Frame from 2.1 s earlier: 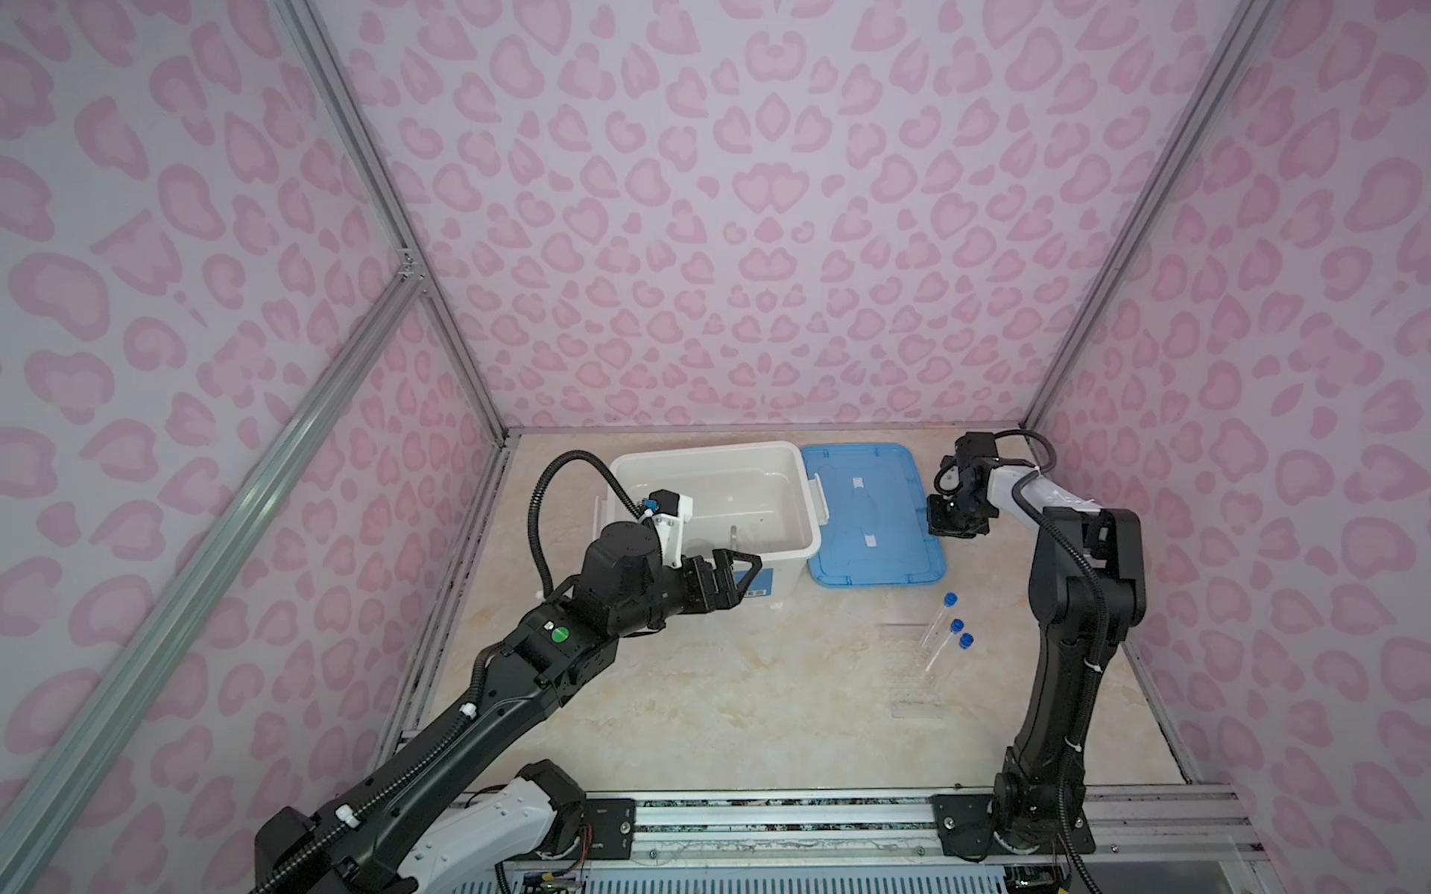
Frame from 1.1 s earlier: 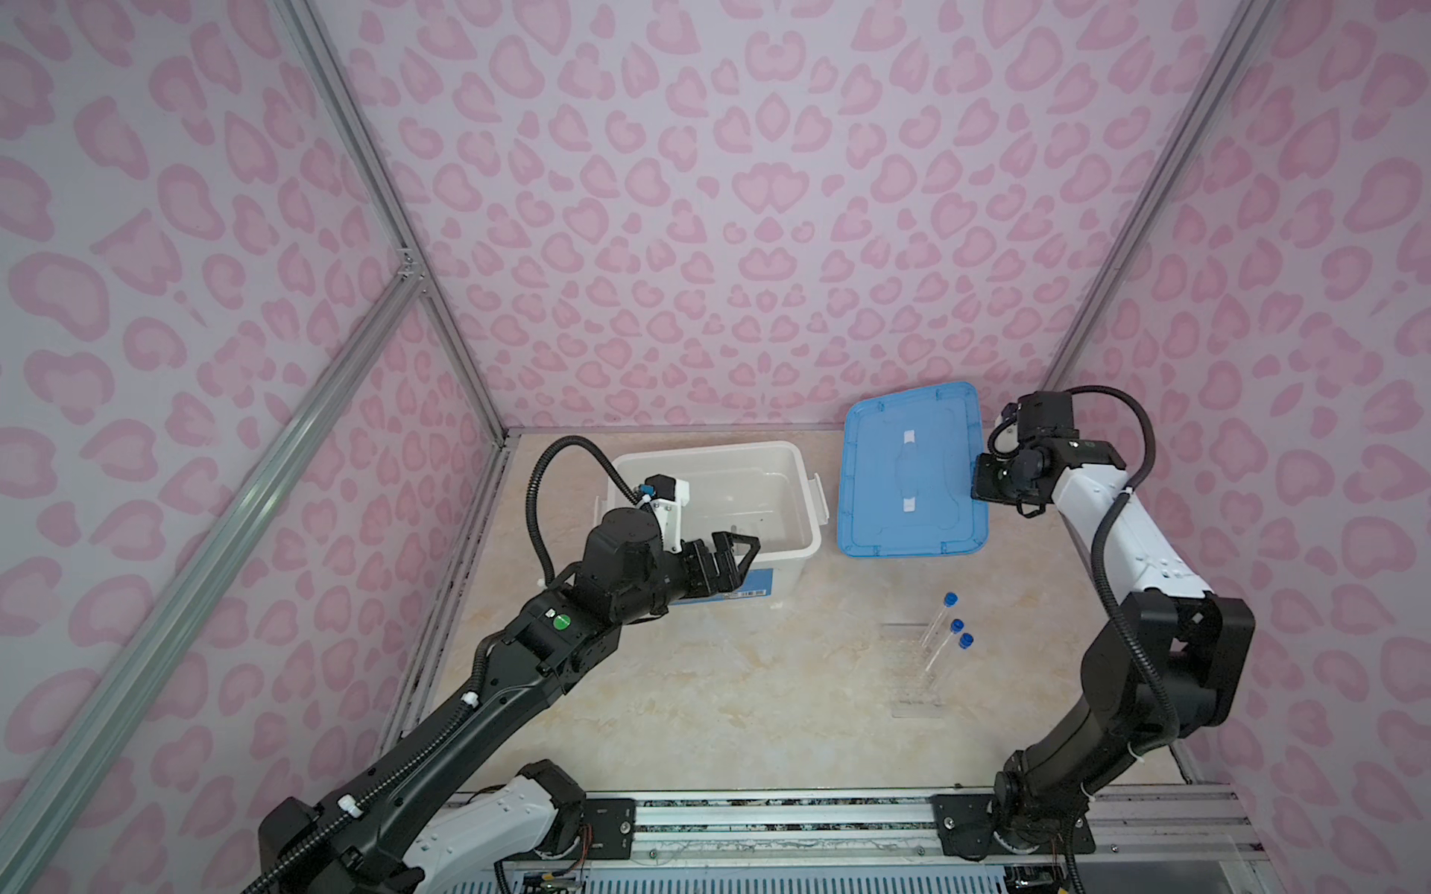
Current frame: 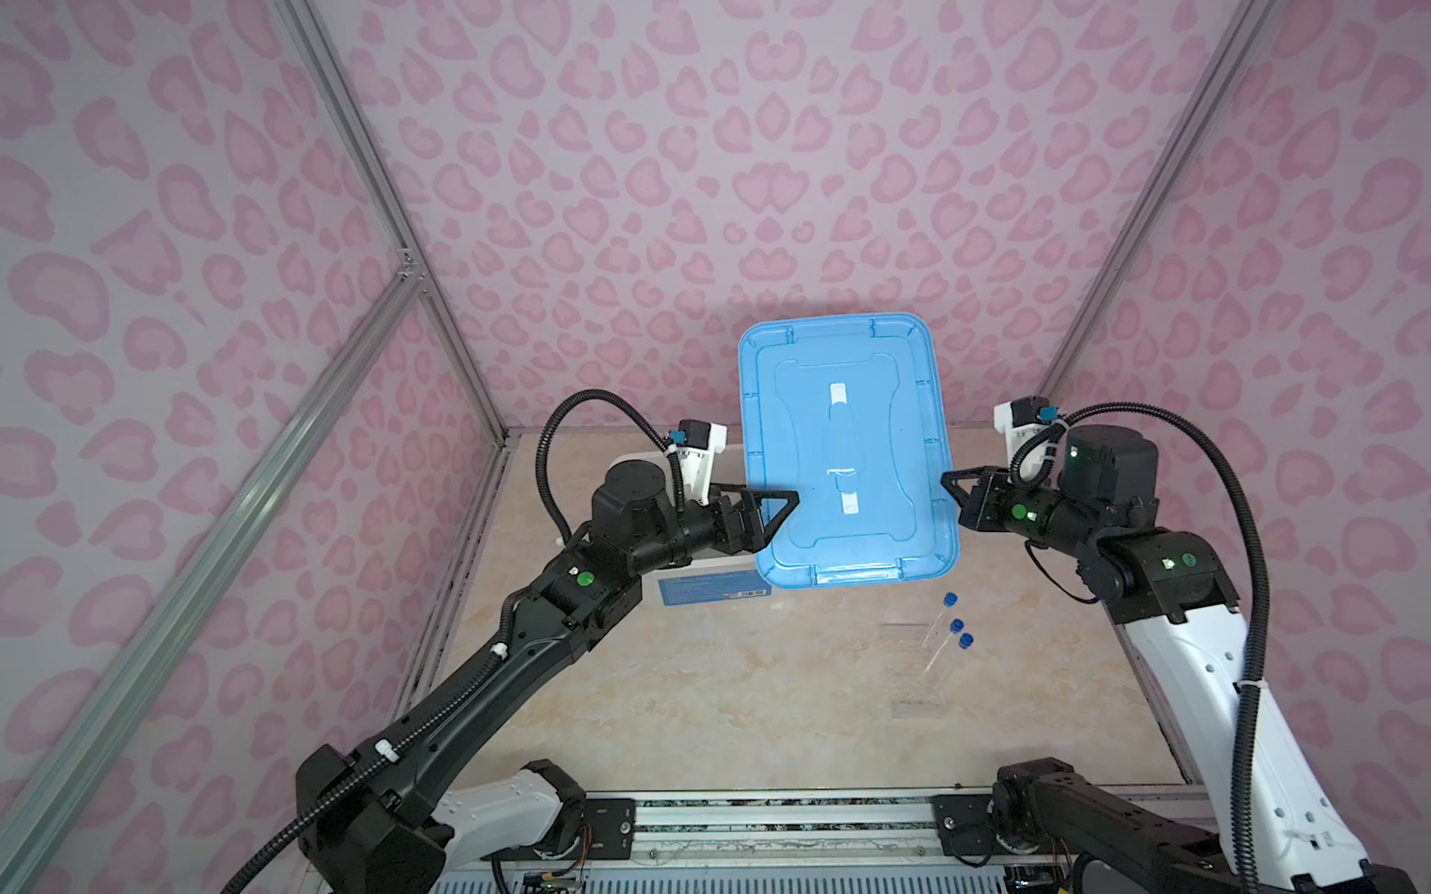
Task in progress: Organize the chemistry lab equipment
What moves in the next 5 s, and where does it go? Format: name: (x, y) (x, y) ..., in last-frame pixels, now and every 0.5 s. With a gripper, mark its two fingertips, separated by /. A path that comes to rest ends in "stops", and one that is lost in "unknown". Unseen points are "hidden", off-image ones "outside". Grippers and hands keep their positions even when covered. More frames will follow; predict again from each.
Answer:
blue plastic lid: (847, 451) (823, 469) (812, 469) (749, 458) (675, 456) (715, 483) (727, 506) (730, 511) (726, 519) stops
robot's left gripper: (758, 491)/(797, 498) (753, 490)/(776, 492) (749, 498)/(754, 498) (700, 485)/(705, 486) (644, 479)/(650, 481) (693, 497)/(698, 501) (717, 523)/(721, 528) (723, 542)/(734, 557) (714, 567)/(740, 599) (697, 567)/(730, 594) (622, 547)/(671, 548)
robot's right gripper: (944, 477)/(946, 478) (912, 494)/(914, 494) (890, 498)/(893, 498) (852, 484)/(877, 484) (820, 456)/(844, 459) (855, 423)/(886, 442) (831, 422)/(861, 442) (820, 464)/(843, 477) (819, 496)/(839, 507) (809, 505)/(827, 512) (808, 509)/(825, 514)

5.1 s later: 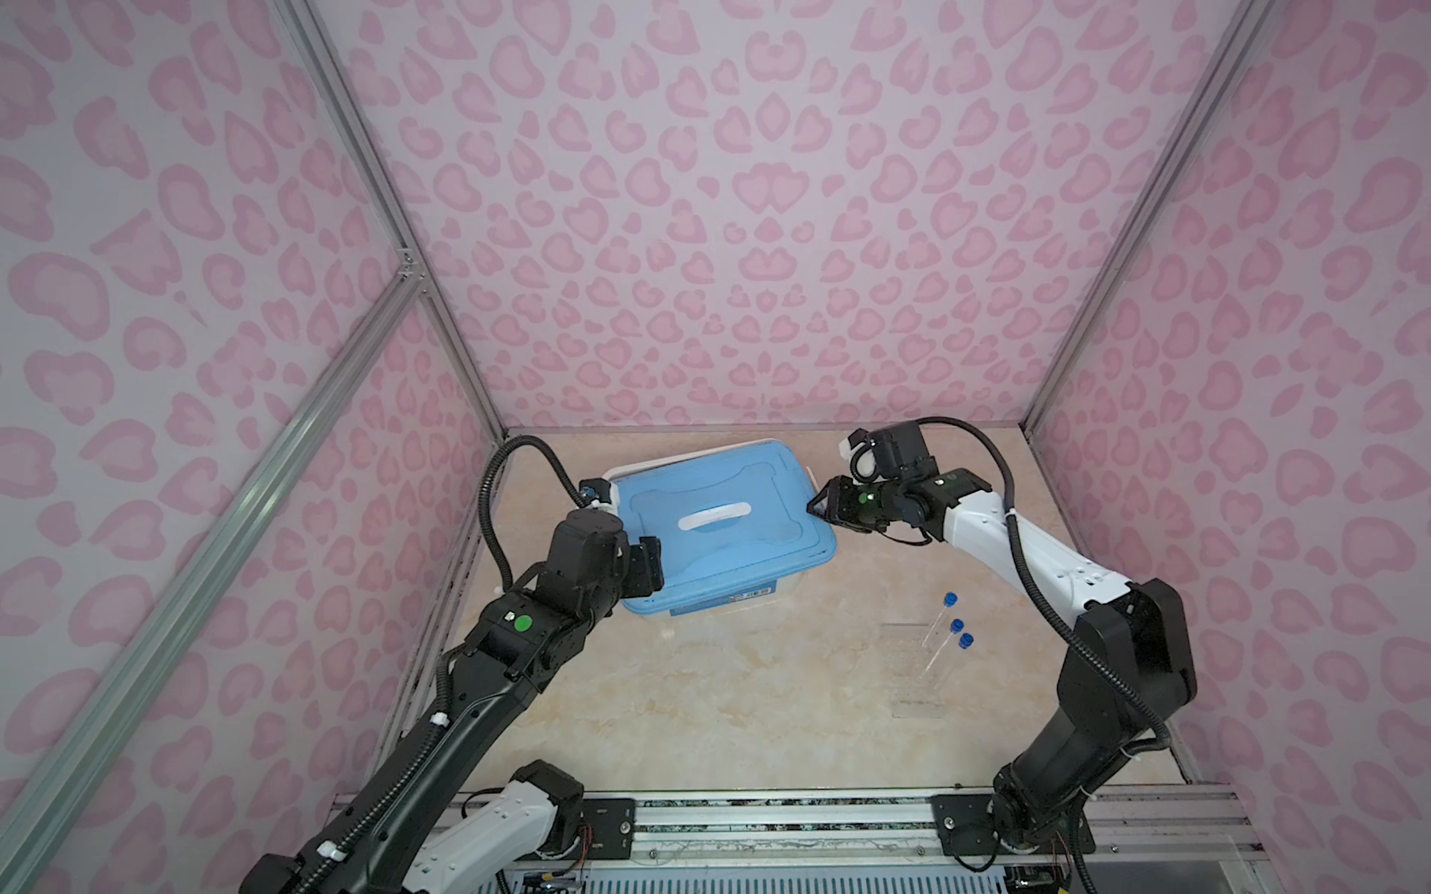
robot's left gripper: (614, 548)/(661, 544) (609, 548)/(645, 535) (606, 546)/(637, 534) (604, 532)/(634, 521) (605, 525)/(633, 514) (604, 532)/(631, 521) (608, 526)/(641, 513) (574, 529)/(622, 507) (603, 524)/(634, 507) (615, 517)/(636, 510) (625, 511)/(645, 506)
robot's right gripper: (808, 509)/(825, 513) (809, 509)/(823, 513) (804, 508)/(817, 511) (801, 499)/(814, 500) (798, 496)/(810, 497) (796, 502)/(810, 503) (799, 502)/(816, 504) (802, 498)/(820, 500) (799, 502)/(817, 503) (802, 504)/(820, 504) (818, 499)/(854, 502)

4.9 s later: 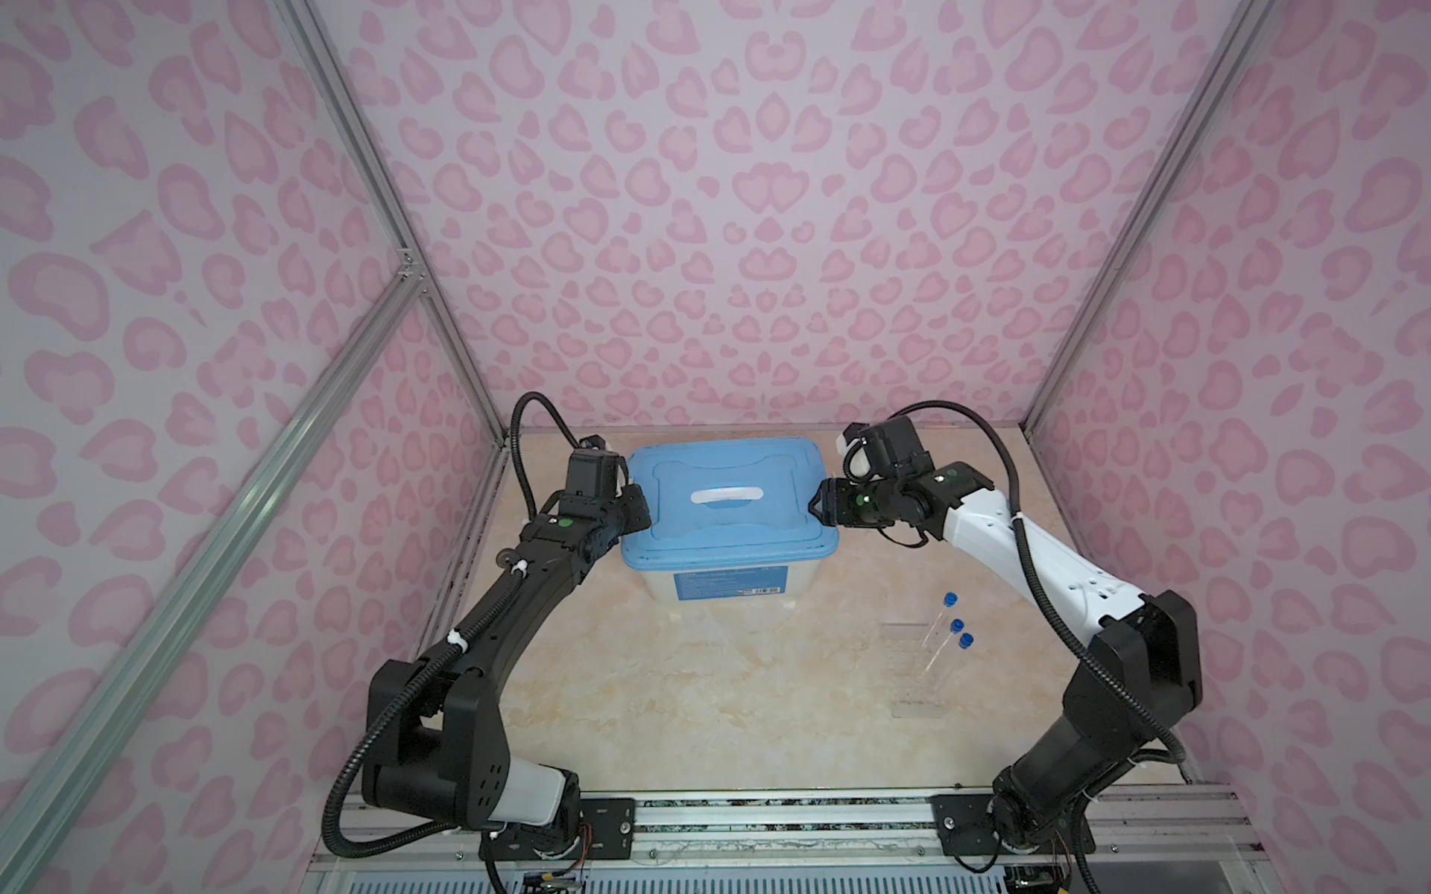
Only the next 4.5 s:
robot's left gripper: (625, 512)/(645, 506) (626, 510)/(645, 504) (626, 510)/(646, 504) (627, 510)/(654, 501) (579, 502)/(632, 480) (517, 540)/(578, 518) (513, 551)/(571, 530) (533, 570)/(590, 555) (544, 556)/(600, 547) (554, 549)/(608, 545)
robot's right gripper: (812, 506)/(843, 508) (808, 504)/(851, 512) (804, 498)/(831, 502) (804, 503)/(831, 504) (843, 474)/(891, 477) (971, 508)/(1034, 523) (1000, 537)/(1058, 558) (969, 541)/(1023, 554) (941, 542)/(995, 547) (937, 544)/(992, 546)

